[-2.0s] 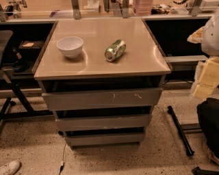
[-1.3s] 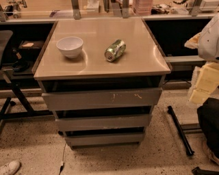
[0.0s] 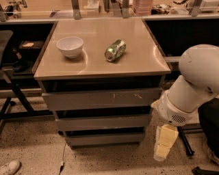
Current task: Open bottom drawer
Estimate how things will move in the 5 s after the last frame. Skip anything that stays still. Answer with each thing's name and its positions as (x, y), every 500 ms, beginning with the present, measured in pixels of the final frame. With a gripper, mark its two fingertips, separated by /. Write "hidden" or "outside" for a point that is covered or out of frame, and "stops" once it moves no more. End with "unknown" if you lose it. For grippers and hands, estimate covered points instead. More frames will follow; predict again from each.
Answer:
robot gripper with yellow fingers: (158, 159)/(152, 106) (147, 167)/(144, 120) (136, 174)/(137, 134) (133, 174)/(135, 137) (130, 174)/(133, 141) (125, 173)/(131, 138) (124, 167)/(130, 136) (122, 164)/(130, 134) (121, 163)/(129, 134) (120, 160)/(128, 133) (119, 156)/(127, 133)

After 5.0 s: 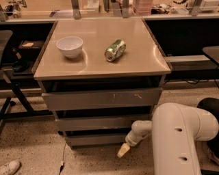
gray drawer: (104, 128) (104, 128) (104, 128) (104, 128) (104, 129) (104, 130) (104, 133) (105, 140) (105, 145) (105, 148) (106, 151)
robot gripper with yellow fingers: (119, 156)/(127, 133) (120, 153)/(128, 132) (120, 150)/(128, 131) (120, 150)/(127, 131) (120, 152)/(127, 133) (120, 155)/(127, 134) (121, 157)/(128, 137) (125, 166)/(131, 147) (127, 170)/(133, 153) (129, 173)/(134, 157) (130, 174)/(136, 162)

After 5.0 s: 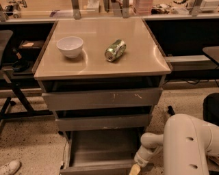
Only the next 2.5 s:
robot gripper with yellow fingers: (130, 174)/(136, 162) (133, 174)/(138, 164) (138, 174)/(142, 166) outside outside outside

